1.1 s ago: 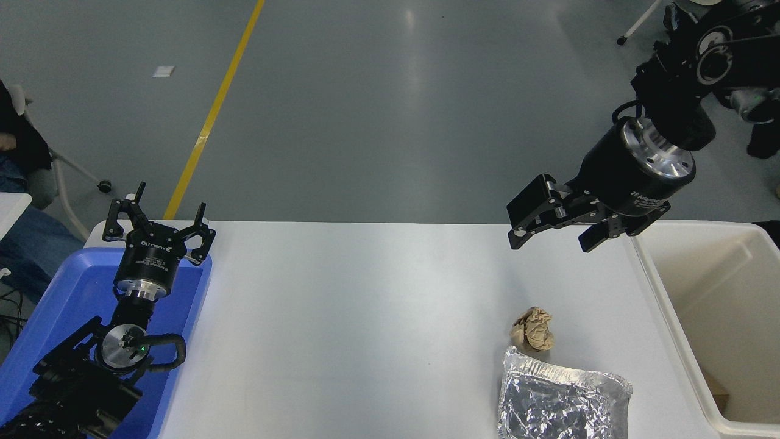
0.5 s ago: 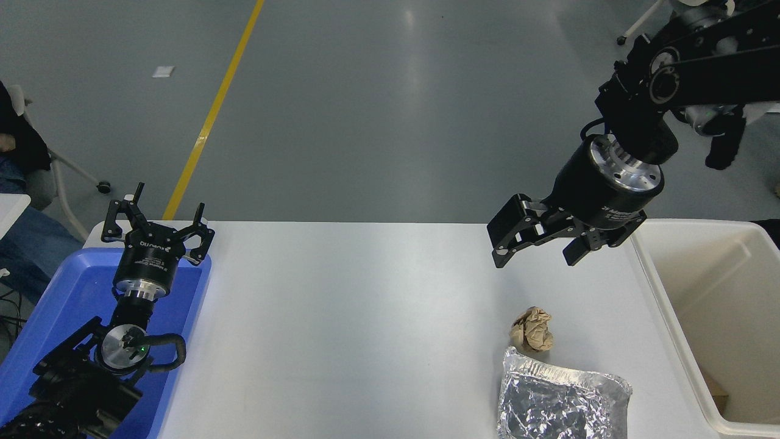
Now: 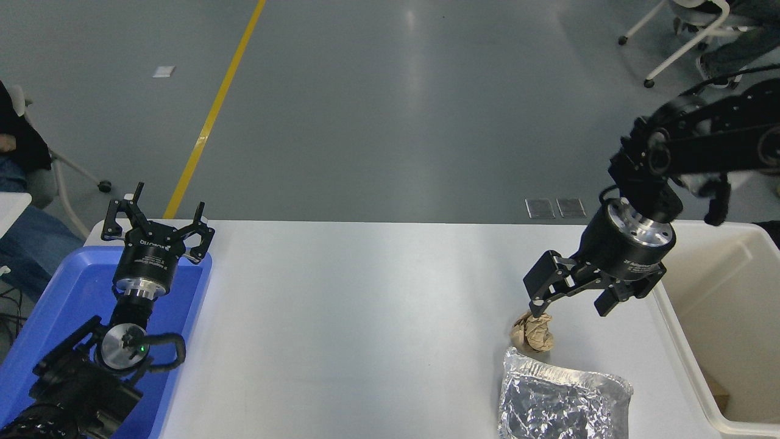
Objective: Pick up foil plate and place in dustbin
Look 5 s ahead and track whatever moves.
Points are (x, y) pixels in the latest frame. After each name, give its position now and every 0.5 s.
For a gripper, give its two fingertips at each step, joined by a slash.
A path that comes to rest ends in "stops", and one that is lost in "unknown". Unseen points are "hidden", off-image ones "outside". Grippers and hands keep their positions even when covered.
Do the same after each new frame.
silver foil plate: (563, 411) (563, 411) (563, 411) (570, 415) (604, 382) (631, 294) (662, 242) (728, 228) (761, 270) (731, 343) (706, 398)
robot's right gripper: (538, 310)/(599, 309) (590, 381)/(646, 386) (621, 412)/(650, 415) (623, 421)/(623, 421) (649, 391)/(649, 391) (705, 288)/(705, 288) (718, 221)/(718, 221) outside outside outside (724, 266)/outside

